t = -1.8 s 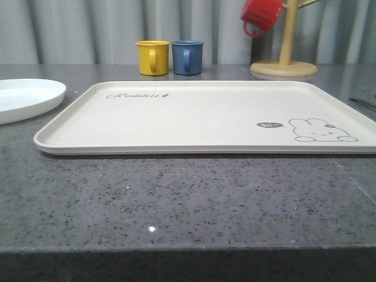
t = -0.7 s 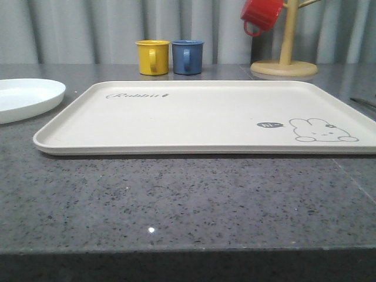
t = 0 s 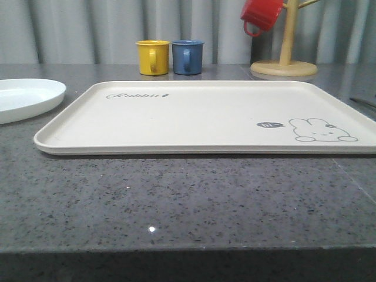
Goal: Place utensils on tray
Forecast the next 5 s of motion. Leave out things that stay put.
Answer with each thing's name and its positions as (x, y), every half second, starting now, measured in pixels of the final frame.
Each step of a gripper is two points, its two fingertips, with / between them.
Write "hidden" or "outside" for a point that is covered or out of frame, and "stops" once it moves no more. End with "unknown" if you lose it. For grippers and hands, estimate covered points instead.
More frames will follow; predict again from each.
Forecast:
white round plate: (2, 101) (2, 101) (2, 101) (2, 101) (2, 101) (6, 86) (9, 71) (79, 70) (130, 94) (138, 112) (138, 114)
robot's left gripper: outside outside outside outside outside outside outside (34, 44)/(35, 44) (92, 62)/(93, 62) (87, 89)/(103, 85) (85, 47)/(105, 44)

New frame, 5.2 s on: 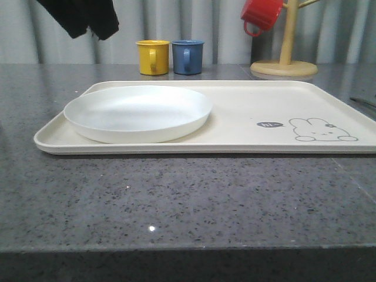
metal fork: (372, 107) (372, 107) (372, 107) (372, 107) (372, 107) (372, 107) (361, 92) (349, 76) (275, 104) (242, 116) (242, 116)
robot's left gripper: (87, 23)/(109, 25) outside outside stops
robot's right gripper: outside outside outside outside outside outside outside (351, 74)/(356, 74) (247, 97)/(252, 97) (233, 100)/(252, 104) (271, 48)/(296, 47)

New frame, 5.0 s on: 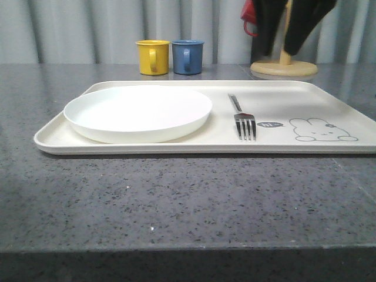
pair of metal chopsticks: hidden hidden hidden hidden (337, 83) (278, 109) (273, 115) stops
robot's right gripper: (271, 47)/(297, 47) outside outside outside (354, 81)/(366, 84) (290, 112)/(301, 117) (287, 95)/(310, 104) outside outside outside outside

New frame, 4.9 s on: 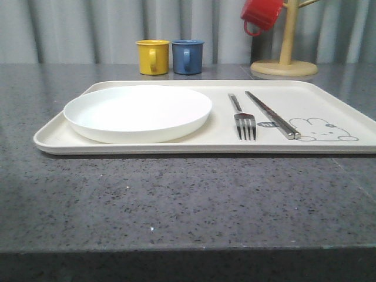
metal spoon: hidden (364, 68) (320, 103) (318, 109) (317, 114) stops
robot's right gripper: outside outside (320, 97)/(325, 98) (315, 80)/(341, 85) outside outside outside outside outside stops

